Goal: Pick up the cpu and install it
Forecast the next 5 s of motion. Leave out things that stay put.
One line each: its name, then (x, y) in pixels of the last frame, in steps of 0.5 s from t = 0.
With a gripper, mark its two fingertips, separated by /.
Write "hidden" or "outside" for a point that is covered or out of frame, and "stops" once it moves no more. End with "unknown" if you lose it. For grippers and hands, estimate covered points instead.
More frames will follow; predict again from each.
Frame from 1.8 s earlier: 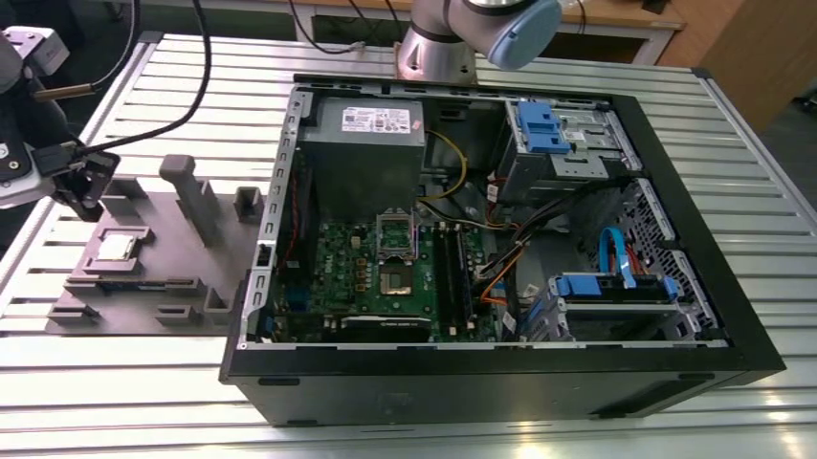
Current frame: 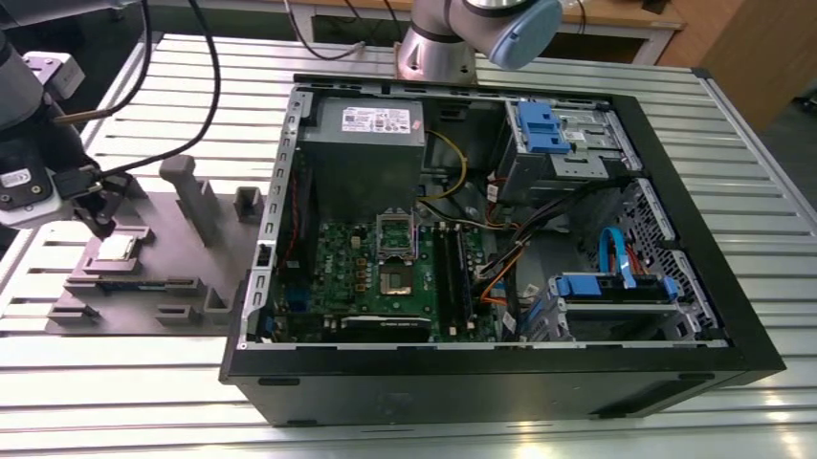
gripper: (111, 243)/(111, 243) (115, 246)/(115, 246) (117, 248)/(117, 248) (118, 250)/(118, 250) (118, 250)/(118, 250) (118, 250)/(118, 250) (121, 250)/(116, 250) (129, 250)/(107, 250) (138, 250)/(96, 249) stops

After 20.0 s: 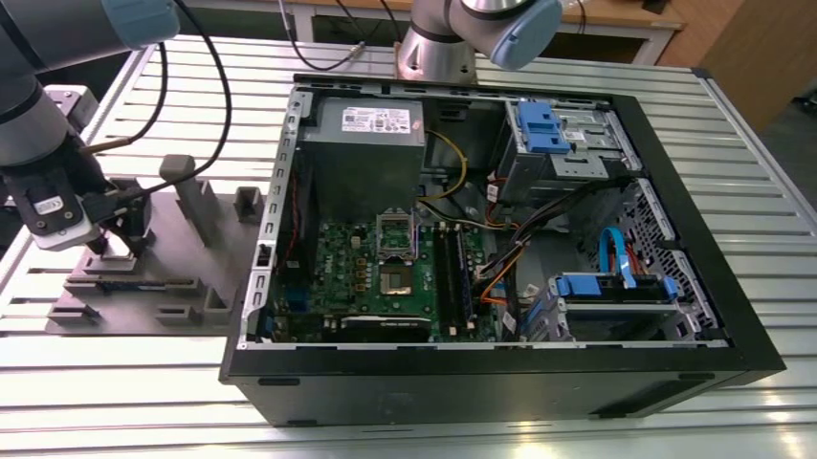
silver square CPU chip: (119, 246) (117, 244) (116, 244) (116, 244) (116, 244) (115, 243) (114, 241) (112, 239) (108, 235) (104, 230) (99, 226)
gripper: (142, 259)/(110, 260) (141, 258)/(109, 259) (140, 257)/(108, 258) (140, 257)/(108, 258) (140, 257)/(108, 258) (140, 257)/(108, 258) (138, 255)/(105, 256) (136, 253)/(104, 254) (133, 250)/(100, 250) (128, 243)/(94, 244) (123, 238)/(89, 238)

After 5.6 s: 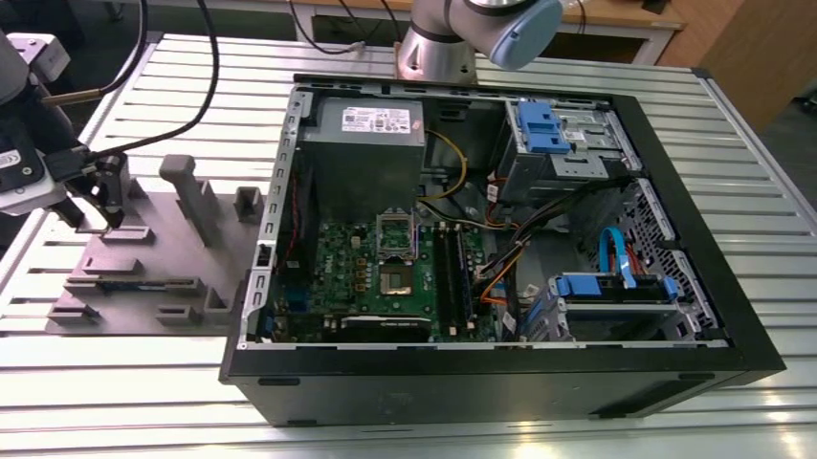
silver square CPU chip: (94, 221) (94, 220) (92, 218) (86, 211) (79, 203) (73, 196) (66, 188) (60, 181) (54, 173) (48, 166) (42, 159)
gripper: (120, 233)/(85, 234) (120, 233)/(85, 234) (118, 231)/(83, 231) (114, 226)/(78, 226) (106, 216)/(69, 217) (100, 208)/(62, 209) (98, 206)/(59, 207) (88, 195)/(49, 196) (78, 182)/(37, 183) (69, 172)/(27, 173) (68, 171)/(26, 171)

